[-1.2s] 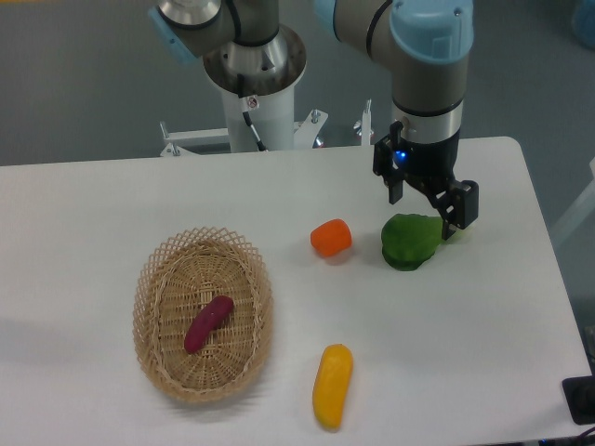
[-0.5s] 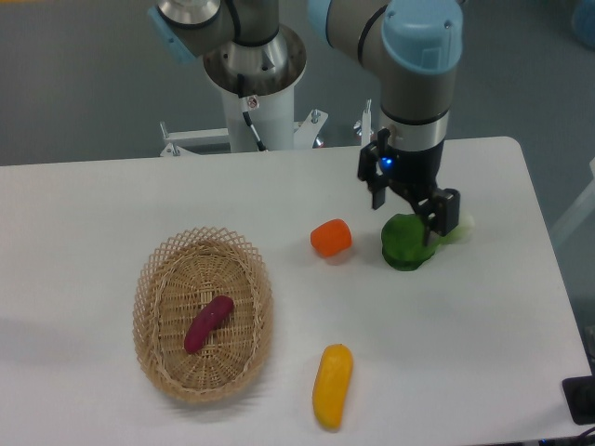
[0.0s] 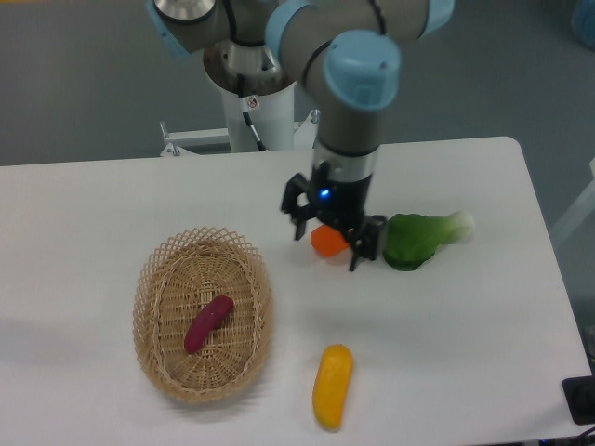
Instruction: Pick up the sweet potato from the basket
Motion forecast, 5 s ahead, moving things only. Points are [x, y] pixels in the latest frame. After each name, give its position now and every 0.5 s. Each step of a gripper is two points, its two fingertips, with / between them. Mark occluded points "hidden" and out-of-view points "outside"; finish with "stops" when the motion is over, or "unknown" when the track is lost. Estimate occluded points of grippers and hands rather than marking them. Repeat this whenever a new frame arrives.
purple sweet potato: [207, 323] [207, 323] [207, 323] [207, 323] [207, 323] [207, 325] [205, 329] [237, 339] [337, 289] [419, 263] [444, 265]
gripper: [351, 265]/[300, 237] [287, 290]/[237, 266] [258, 314]/[212, 288] [232, 320]/[190, 295] [230, 327]/[189, 302] [222, 326]/[198, 312] [216, 327]/[202, 319] [245, 338]/[229, 329] [346, 285]/[329, 276] [437, 255]/[418, 246] [460, 262]/[441, 253]

